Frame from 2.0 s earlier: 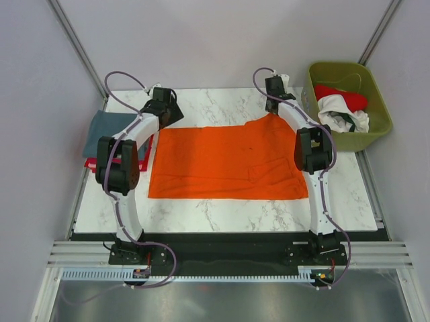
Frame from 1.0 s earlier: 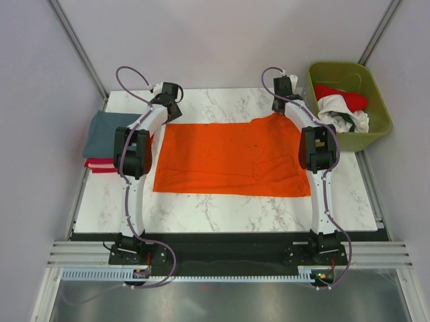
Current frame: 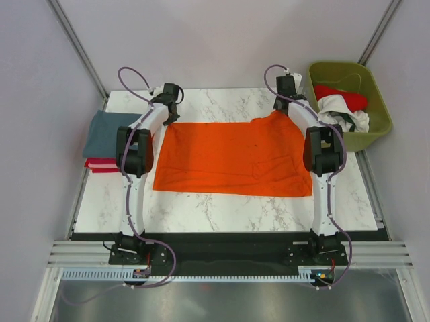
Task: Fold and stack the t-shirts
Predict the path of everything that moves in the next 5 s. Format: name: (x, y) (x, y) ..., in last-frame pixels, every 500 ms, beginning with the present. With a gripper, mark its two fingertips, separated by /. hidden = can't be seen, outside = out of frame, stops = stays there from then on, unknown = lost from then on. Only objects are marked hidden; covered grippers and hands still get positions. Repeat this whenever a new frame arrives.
orange t-shirt: (234, 157) (234, 155) (234, 157) (234, 162) (233, 168) stops
robot's left gripper: (169, 123)/(169, 123) (167, 127)/(167, 127) (164, 120)/(164, 120) (162, 129)/(162, 129) (161, 143)/(161, 143) (153, 156)/(162, 148) (181, 141)/(190, 136) (225, 145)/(233, 143) (236, 149)/(243, 148) (237, 154)/(244, 153) (239, 153)/(246, 152)
robot's right gripper: (283, 107)/(283, 107) (290, 103)/(290, 103) (294, 116)/(294, 116) (298, 127)/(298, 127) (302, 149)/(302, 149) (302, 162)/(310, 168) (278, 146)/(286, 149) (261, 155)/(270, 157) (257, 155)/(260, 156) (253, 169)/(261, 171) (278, 152)/(282, 153)

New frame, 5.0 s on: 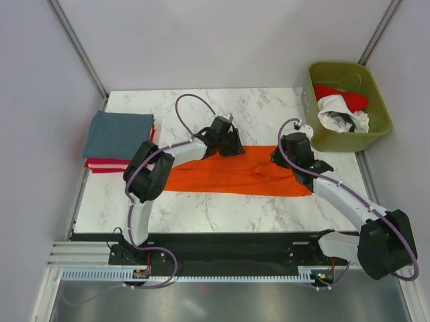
robot's left gripper: (237, 154)/(245, 152) (256, 151)/(264, 151) (263, 155)/(270, 155) (263, 155)/(270, 155) (263, 155)/(270, 155) (263, 153)/(271, 153) (256, 147)/(265, 148) (227, 155)/(235, 155) (221, 157)/(229, 156) (209, 153)/(216, 152) (177, 152)/(177, 152)
robot's right gripper: (272, 154)/(278, 156) (285, 159)/(285, 159) (283, 170)/(283, 170) (289, 169)/(289, 169) (285, 175)/(285, 175) (294, 181)/(294, 181) (296, 164)/(296, 164) (295, 171)/(295, 171) (305, 172)/(305, 172) (296, 159)/(296, 159) (290, 165)/(290, 165)

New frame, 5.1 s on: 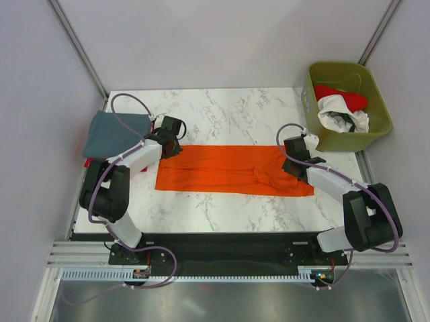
orange t-shirt: (234, 170) (234, 165) (232, 162) (233, 166) (234, 168) (234, 168) (234, 168) (234, 168) (234, 165) (233, 160) (233, 155)
robot's left gripper: (174, 152)/(174, 152) (177, 154)/(177, 154) (182, 172)/(182, 172) (201, 205)/(201, 205) (214, 208)/(214, 208) (203, 172)/(206, 171) (201, 169)/(208, 167) (199, 169)/(205, 167) (202, 171)/(208, 169) (210, 163)/(210, 163) (203, 161)/(205, 160)
robot's right gripper: (289, 167)/(289, 167) (287, 164)/(287, 164) (279, 138)/(279, 138) (259, 121)/(259, 121) (244, 119)/(244, 119) (244, 115)/(250, 116) (263, 132)/(272, 135) (259, 133)/(266, 136) (258, 130)/(258, 130) (255, 125)/(255, 125) (247, 116)/(255, 120)

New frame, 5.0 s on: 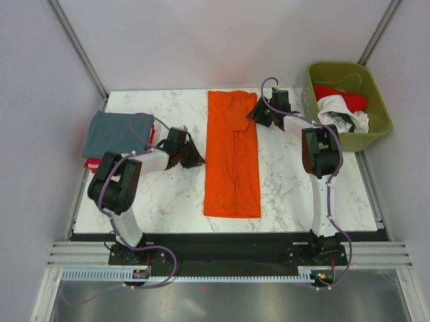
orange t-shirt: (232, 154) (232, 154) (232, 154) (232, 154) (232, 154) (232, 150) (232, 136) (232, 132) stops
robot's left gripper: (201, 163)/(204, 161) (199, 191)/(207, 189) (199, 213)/(206, 212) (199, 213)/(206, 212) (206, 210)/(207, 210) (207, 196)/(207, 196) (210, 154)/(210, 154) (208, 138)/(208, 138) (209, 133)/(209, 133) (202, 135)/(214, 128) (199, 158)/(209, 154)
robot's right gripper: (248, 117)/(255, 121) (250, 159)/(259, 161) (260, 209)/(268, 210) (257, 212)/(264, 213) (259, 214)/(259, 214) (255, 198)/(255, 198) (259, 157)/(259, 157) (258, 141)/(258, 141) (257, 134)/(257, 134) (254, 133)/(263, 138) (256, 158)/(263, 161)

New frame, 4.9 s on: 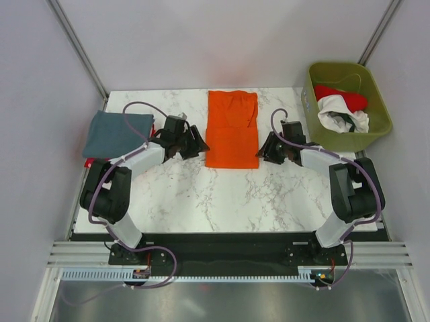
orange t-shirt: (232, 130) (232, 130) (232, 130) (232, 130) (233, 133) (233, 141) (234, 139) (234, 137) (233, 135) stops
robot's left gripper: (199, 154)/(209, 149) (203, 163)/(210, 160) (203, 167)/(210, 164) (205, 167)/(208, 166) (207, 167)/(207, 167) (203, 171)/(203, 171) (204, 155)/(204, 155) (206, 127)/(206, 127) (204, 108)/(216, 100) (202, 121)/(213, 115) (204, 121)/(214, 116)
robot's right gripper: (257, 155)/(264, 158) (256, 163)/(259, 165) (253, 163)/(259, 165) (255, 164)/(260, 166) (256, 168)/(256, 168) (260, 172)/(260, 172) (262, 154)/(262, 154) (263, 130)/(263, 130) (254, 110)/(265, 116) (255, 119)/(266, 124) (252, 117)/(260, 121)

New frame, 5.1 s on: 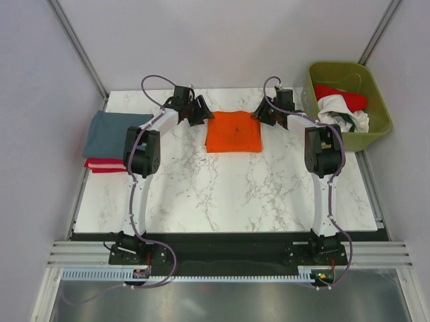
orange t-shirt: (234, 132) (234, 131) (234, 130) (223, 122) (172, 115) (133, 124) (109, 137) (110, 135) (113, 133) (115, 133) (118, 135)
robot's left gripper: (204, 123)/(214, 118) (208, 119)/(214, 116) (214, 117)/(214, 117) (201, 104)/(201, 104) (136, 94)/(136, 94) (82, 112)/(82, 112) (72, 118)/(72, 118) (77, 113)/(77, 113) (81, 108)/(81, 108) (88, 106)/(88, 106) (84, 106)/(94, 91)
robot's right gripper: (253, 117)/(260, 120) (253, 118)/(257, 119) (253, 119)/(253, 119) (235, 102)/(235, 102) (192, 97)/(192, 97) (132, 127)/(132, 127) (125, 127)/(125, 127) (131, 121)/(131, 121) (139, 118)/(139, 118) (142, 118)/(143, 118) (146, 118)/(156, 120)

